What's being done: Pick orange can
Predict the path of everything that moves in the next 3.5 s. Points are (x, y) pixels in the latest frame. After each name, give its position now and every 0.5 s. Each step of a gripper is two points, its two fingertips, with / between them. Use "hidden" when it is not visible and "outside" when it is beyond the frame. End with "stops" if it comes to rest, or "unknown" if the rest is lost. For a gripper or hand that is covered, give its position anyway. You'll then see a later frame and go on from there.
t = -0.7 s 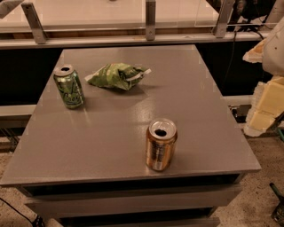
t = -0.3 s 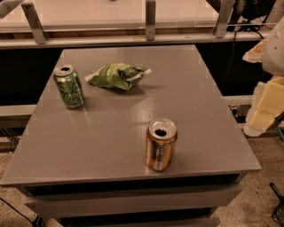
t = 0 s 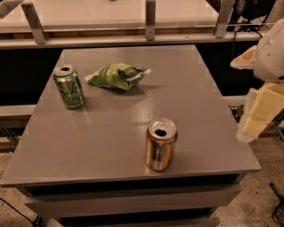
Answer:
orange can: (161, 145) (161, 145) (161, 145) (161, 145) (161, 145) (161, 148) (162, 147) (174, 123)
robot gripper: (231, 65)/(241, 139) (196, 86)/(221, 164) (174, 95)/(203, 175) (157, 98)/(187, 180) (140, 100)/(170, 185) (136, 119)/(154, 172) (136, 125)/(150, 162) (150, 103)/(161, 132)

